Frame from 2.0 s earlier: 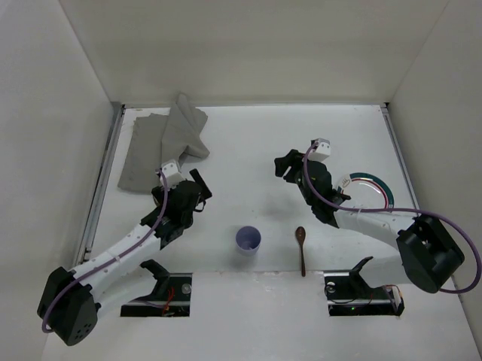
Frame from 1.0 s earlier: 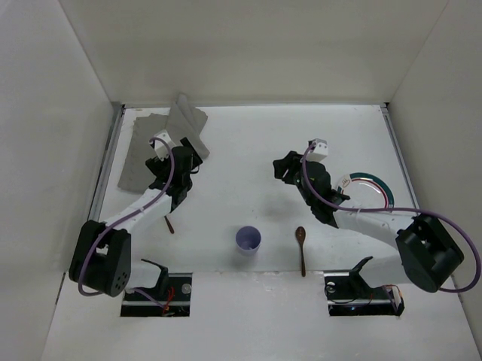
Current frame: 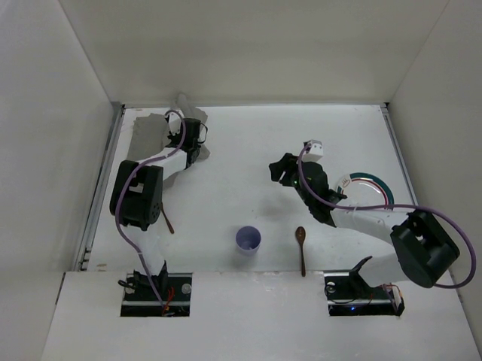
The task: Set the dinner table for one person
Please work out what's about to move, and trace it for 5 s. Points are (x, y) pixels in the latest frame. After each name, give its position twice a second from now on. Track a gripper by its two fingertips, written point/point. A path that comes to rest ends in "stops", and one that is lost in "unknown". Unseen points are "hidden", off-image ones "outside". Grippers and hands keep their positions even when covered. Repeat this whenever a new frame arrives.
grey cloth placemat: (164, 144) (186, 142) (210, 143) (221, 144) (221, 144) (221, 144) (238, 150) (247, 156) (251, 162) (255, 170) (255, 174)
robot's left gripper: (185, 146)/(188, 145) (231, 132)/(234, 132) (254, 153)/(260, 153) (224, 161)/(243, 158) (194, 184)/(210, 175) (184, 187)/(197, 176) (185, 193)/(198, 183) (189, 191)/(194, 187) (194, 198)/(196, 196) (196, 204)/(199, 202) (197, 210)/(199, 209)
robot's right gripper: (271, 164)/(283, 166) (274, 160)/(286, 162) (296, 158)/(299, 159) (284, 162)/(297, 169) (285, 151)/(294, 158) (284, 154)/(284, 154) (304, 173)/(304, 173) (310, 184)/(310, 184) (315, 195)/(315, 195) (320, 201)/(320, 201) (324, 208)/(324, 208)

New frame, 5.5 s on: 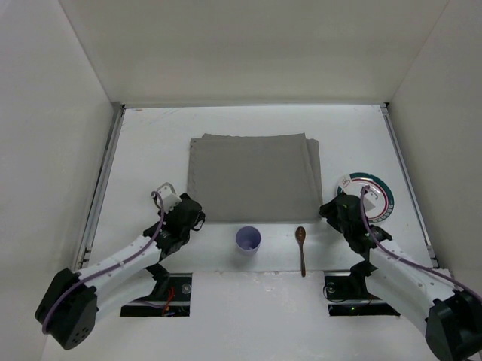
white plate with green rim: (365, 198) (365, 198) (365, 198) (365, 198) (361, 186) (354, 177) (301, 161) (255, 172) (252, 176) stops
robot's left gripper: (185, 215)/(198, 207) (192, 197)/(209, 190) (192, 191)/(209, 184) (191, 193)/(208, 185) (190, 194)/(206, 186) (186, 193)/(202, 185) (188, 195)/(199, 190) (188, 194)/(198, 189) (188, 193)/(199, 188) (187, 192)/(198, 186) (190, 194)/(201, 189)
robot's right gripper: (322, 207)/(331, 215) (344, 194)/(354, 206) (380, 210)/(384, 223) (373, 214)/(377, 225) (370, 210)/(371, 213) (384, 197)/(384, 197) (324, 167)/(324, 167) (274, 175)/(274, 175) (270, 174)/(275, 178) (283, 171)/(286, 172) (257, 214)/(265, 209)

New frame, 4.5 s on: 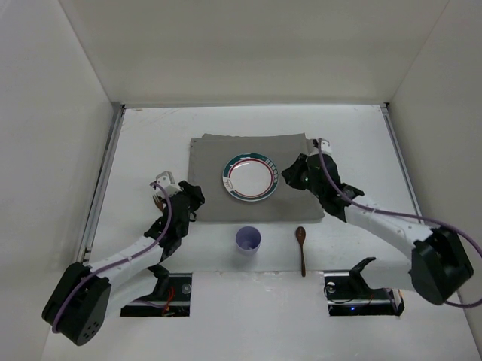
purple cup: (248, 240) (248, 240) (248, 240) (249, 232) (284, 143) (294, 141) stops
robot's right gripper: (282, 173)/(284, 173) (256, 216)/(265, 211) (256, 233)/(261, 227) (255, 219)/(255, 219) (296, 141)/(296, 141) (306, 140)/(306, 140) (305, 144)/(306, 144) (302, 138)/(313, 140) (298, 199)/(299, 199) (301, 242)/(309, 243) (301, 250)/(301, 250)

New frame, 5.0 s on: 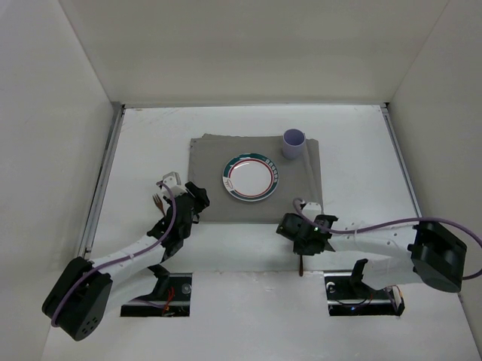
wooden spoon: (300, 250) (297, 212) (294, 186) stops
robot's left gripper: (191, 194)/(204, 189) (191, 194)/(204, 189) (191, 195)/(203, 190) (189, 196)/(201, 191) (175, 195)/(181, 191) (155, 215)/(163, 209) (163, 216)/(168, 213) (167, 205)/(170, 203) (201, 176)/(204, 176) (206, 183)/(208, 184) (208, 186)/(210, 186)
robot's right gripper: (301, 250)/(301, 250) (298, 209)/(298, 209) (295, 183)/(295, 183) (290, 180)/(296, 180) (297, 173)/(297, 173) (293, 179)/(299, 179) (289, 182)/(296, 182) (290, 181)/(296, 181) (299, 178)/(306, 179) stops

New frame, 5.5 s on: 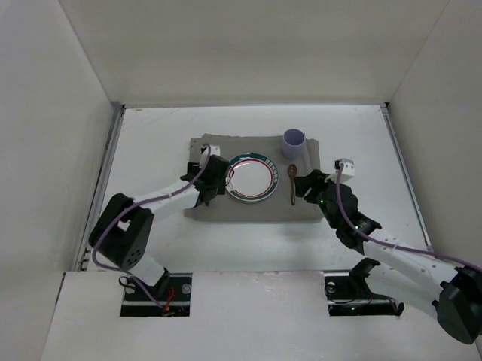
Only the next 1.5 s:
robot's left gripper: (195, 184)/(215, 185) (154, 192)/(181, 178) (139, 221)/(158, 198) (144, 224)/(163, 202)
robot's right gripper: (296, 177)/(308, 180) (311, 177)/(311, 177) (338, 166)/(338, 166) (339, 171)/(345, 177)

